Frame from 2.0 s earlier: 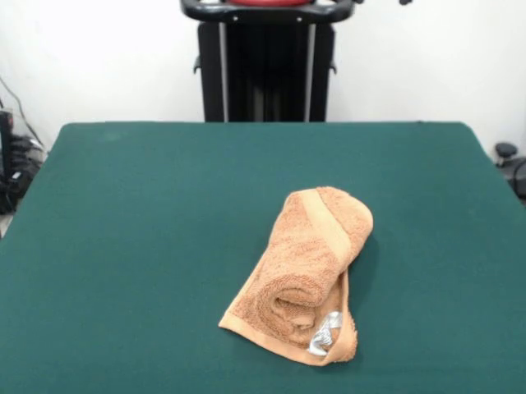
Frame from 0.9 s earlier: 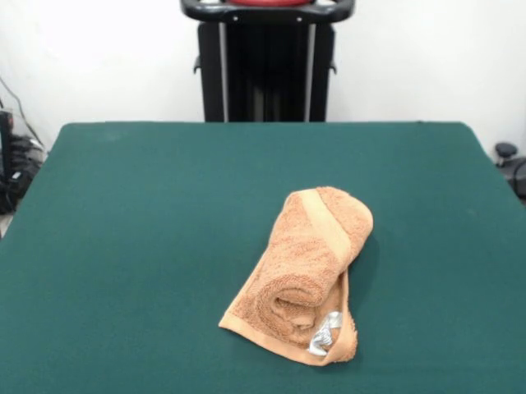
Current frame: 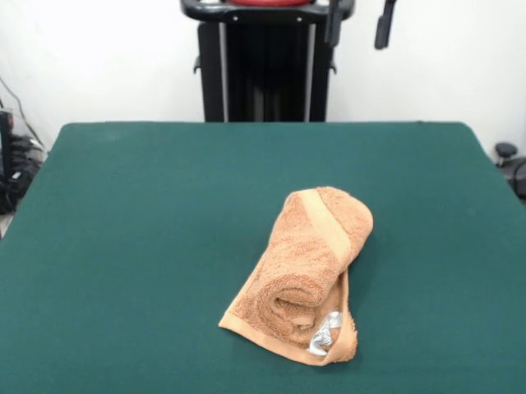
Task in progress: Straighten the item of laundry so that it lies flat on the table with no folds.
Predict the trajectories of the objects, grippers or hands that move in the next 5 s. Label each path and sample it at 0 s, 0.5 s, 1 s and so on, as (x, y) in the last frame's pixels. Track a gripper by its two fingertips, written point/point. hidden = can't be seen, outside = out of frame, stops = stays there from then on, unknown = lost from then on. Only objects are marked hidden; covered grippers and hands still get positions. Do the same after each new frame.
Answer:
gripper: (378, 54)/(343, 52) (369, 73)/(337, 71) (364, 81)/(333, 79) (355, 91)/(322, 89) (347, 103)/(313, 101) (341, 122)/(306, 118) (356, 136)/(321, 133) (372, 144)/(338, 142) (371, 148)/(336, 146) (372, 151)/(336, 148) (361, 171)/(326, 169)

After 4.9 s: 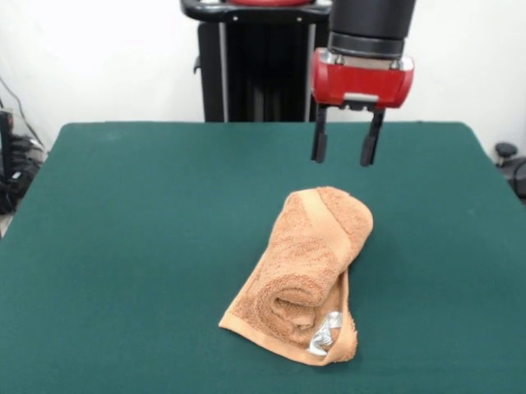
gripper: (366, 165)/(330, 162) (349, 180)/(315, 177) (341, 181)/(307, 177) (344, 181)/(309, 178) (354, 182)/(320, 179) (359, 194)/(326, 191) (354, 208)/(322, 206) (354, 211)/(322, 209) (368, 205)/(335, 202) (381, 193)/(345, 190) (376, 191)/(341, 188)

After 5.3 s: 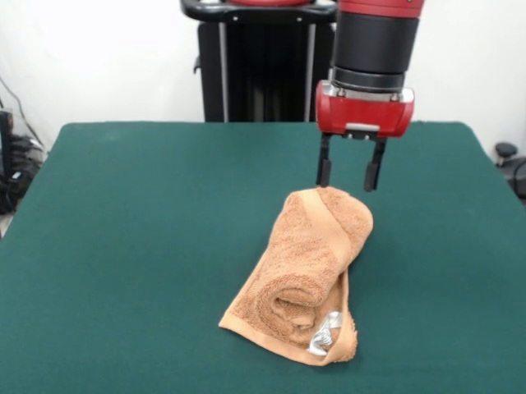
gripper: (368, 191)/(334, 187) (360, 184)/(327, 181) (357, 183)/(325, 180) (350, 208)/(318, 204) (346, 216)/(316, 212) (357, 207)/(326, 204) (380, 164)/(348, 161) (380, 155)/(350, 153) (359, 173)/(330, 170) (354, 180)/(325, 178) (360, 189)/(333, 187)

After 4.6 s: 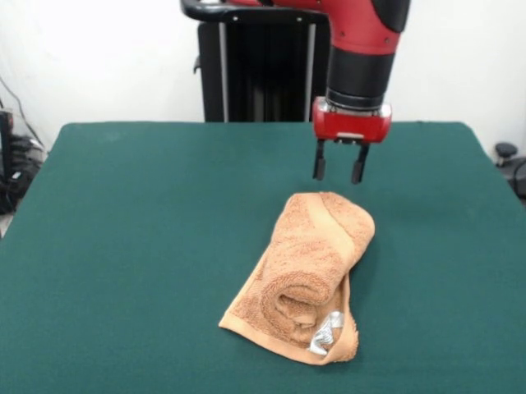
gripper: (354, 182)/(326, 179) (359, 190)/(333, 188) (359, 192)/(333, 190) (367, 190)/(340, 188) (370, 189)/(342, 187) (369, 194)/(341, 192) (363, 203)/(336, 201) (361, 205)/(335, 204) (361, 205)/(335, 204) (345, 211)/(318, 207) (338, 216)/(310, 209)

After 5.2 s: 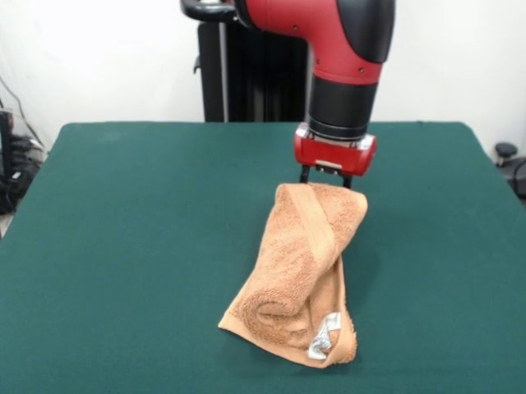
orange towel: (298, 277) (299, 277) (299, 277) (295, 275) (283, 275) (262, 280) (258, 281) stops
gripper: (339, 215)/(311, 207) (347, 214)/(319, 206) (344, 213)/(317, 205) (339, 202)/(310, 194) (354, 176)/(323, 168) (331, 173)/(300, 165) (225, 171)/(198, 161) (197, 168)/(171, 158) (264, 171)/(236, 163) (267, 177)/(239, 169) (263, 183)/(236, 175)

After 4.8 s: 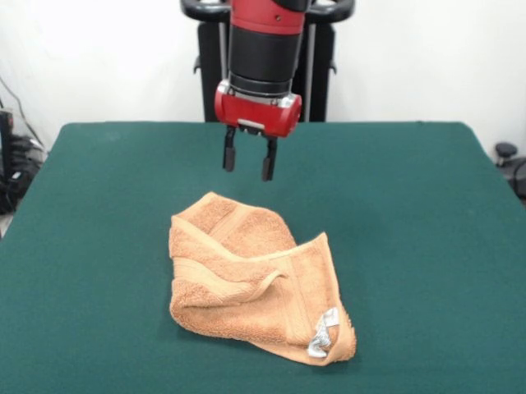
gripper: (263, 181)/(236, 174) (264, 189)/(236, 181) (267, 197)/(237, 190) (261, 206)/(230, 198) (256, 212)/(222, 204) (256, 218)/(221, 209) (268, 222)/(232, 214) (268, 233)/(231, 225) (270, 244)/(236, 236) (274, 251)/(240, 244) (276, 257)/(242, 249)

